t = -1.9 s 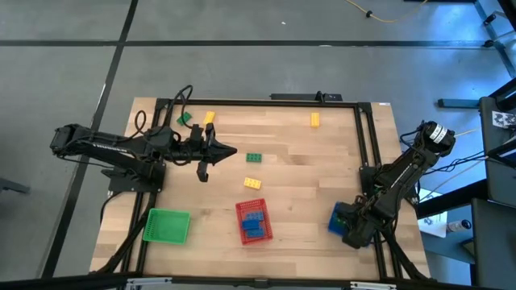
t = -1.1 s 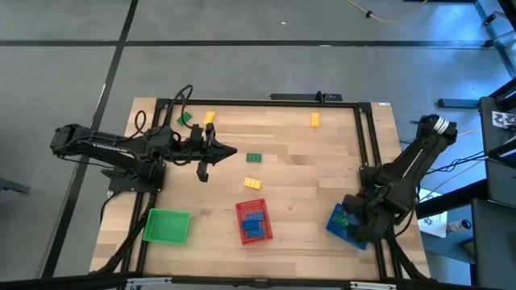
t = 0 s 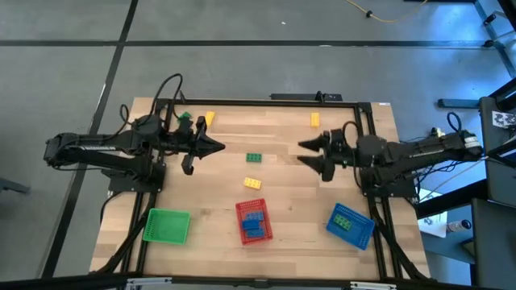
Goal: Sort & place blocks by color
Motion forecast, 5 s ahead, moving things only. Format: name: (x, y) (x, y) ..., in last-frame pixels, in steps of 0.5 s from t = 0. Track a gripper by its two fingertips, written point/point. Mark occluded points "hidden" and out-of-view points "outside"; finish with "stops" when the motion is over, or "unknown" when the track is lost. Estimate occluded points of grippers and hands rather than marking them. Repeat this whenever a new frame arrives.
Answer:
robot's left gripper: (225, 147)/(225, 147) (224, 146)/(224, 146) (224, 144)/(224, 144) (225, 144)/(224, 144) (225, 128)/(226, 130) (190, 117)/(199, 122) (179, 115)/(190, 119) (179, 115)/(190, 119) (179, 112)/(191, 113) (180, 118)/(185, 117) (183, 115)/(183, 115)

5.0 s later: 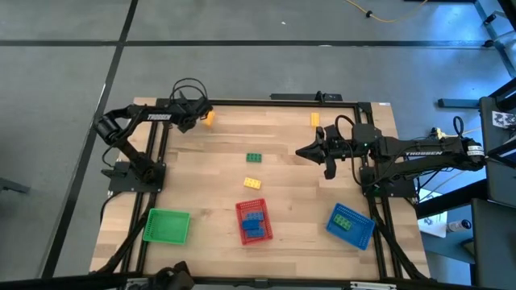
green brick: hidden hidden hidden hidden hidden (210, 160) (209, 161) (209, 162) (209, 164) hidden (231, 142)
robot's left gripper: (183, 115)/(183, 115) (186, 122)/(186, 122) (188, 138)/(188, 138) (200, 155)/(200, 155) (205, 139)/(207, 141) (203, 144)/(209, 152) (208, 150)/(213, 161) (208, 155)/(214, 166) (206, 157)/(212, 168) (207, 160)/(210, 166) (231, 143)/(234, 148)

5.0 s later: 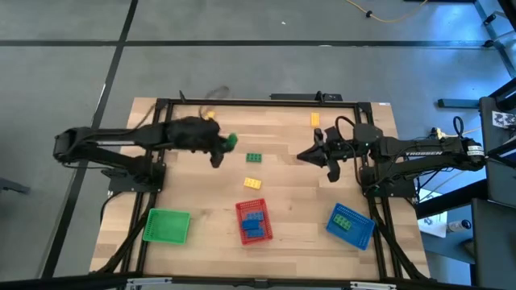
green brick: (231, 142) (238, 136) (245, 141) (270, 148) (270, 148) (272, 149) (286, 155) (310, 166) (322, 189) (333, 211) (343, 229)
robot's left gripper: (231, 143)/(234, 148) (241, 136)/(242, 143) (248, 141)/(249, 147) (271, 149)/(272, 156) (272, 149)/(273, 156) (272, 148)/(273, 156) (251, 138)/(252, 152) (221, 124)/(223, 135) (219, 124)/(220, 136) stops
robot's right gripper: (297, 157)/(297, 157) (299, 152)/(297, 149) (290, 155)/(286, 145) (269, 156)/(268, 140) (269, 153)/(268, 141) (269, 152)/(268, 144) (285, 152)/(284, 144) (307, 162)/(306, 154) (307, 165)/(306, 158) (331, 216)/(331, 210) (337, 228)/(339, 223)

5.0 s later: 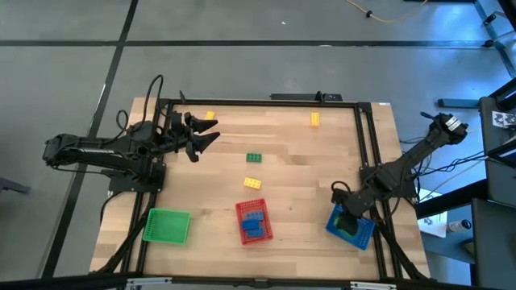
robot's left gripper: (218, 122)/(220, 133) (217, 120)/(220, 131) (217, 120)/(220, 131) (217, 120)/(220, 131) (217, 120)/(220, 131) (217, 120)/(220, 131) (218, 122)/(220, 134) (222, 135)/(221, 148) (221, 133)/(221, 145) (235, 137)/(238, 151) (248, 149)/(246, 162)
robot's right gripper: (337, 228)/(339, 223) (338, 230)/(341, 224) (339, 228)/(341, 222) (338, 228)/(341, 222) (338, 229)/(341, 221) (347, 230)/(349, 221) (290, 179)/(293, 173) (288, 145)/(290, 134) stops

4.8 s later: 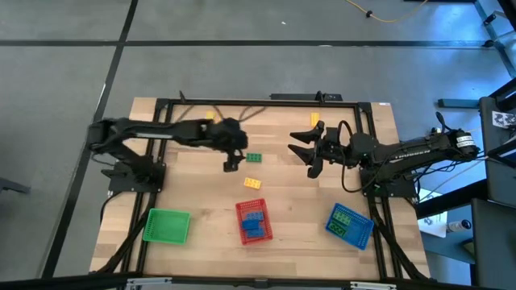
green brick: (254, 158) (254, 158) (254, 158) (254, 158) (254, 154) (257, 137) (251, 143) (251, 147) (251, 150) (252, 149) (256, 150)
robot's left gripper: (246, 144)/(246, 158) (251, 151)/(251, 164) (252, 152)/(251, 163) (251, 155)/(250, 166) (249, 154)/(250, 159) (256, 137)/(256, 143) (251, 145)/(251, 151) (252, 148)/(252, 154) (252, 153)/(252, 160) stops
robot's right gripper: (288, 145)/(290, 134) (288, 145)/(290, 135) (288, 145)/(290, 135) (288, 145)/(290, 135) (288, 144)/(290, 134) (288, 143)/(291, 133) (288, 145)/(290, 135) (272, 154)/(272, 144) (257, 156)/(257, 146) stops

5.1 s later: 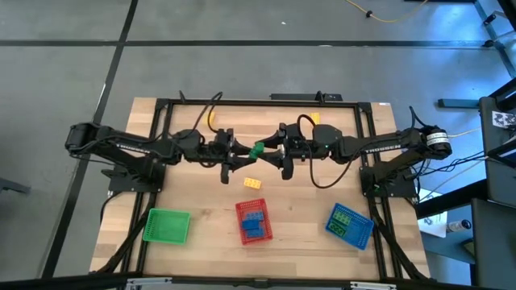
green brick: (256, 151) (264, 151) (272, 151) (280, 151) (294, 152) (311, 176) (329, 210) (343, 222) (355, 232) stops
robot's left gripper: (257, 153)/(257, 159) (259, 150)/(259, 157) (259, 148)/(259, 158) (233, 135)/(233, 146) (213, 127)/(214, 138) (213, 125)/(213, 136) stops
robot's right gripper: (256, 154)/(255, 144) (255, 155)/(255, 144) (255, 153)/(255, 146) (276, 153)/(276, 146) (298, 154)/(297, 148) (298, 154)/(297, 149) (331, 222)/(331, 217) (353, 235)/(357, 230) (351, 231)/(355, 226) (348, 233)/(354, 225) (342, 238)/(345, 230)

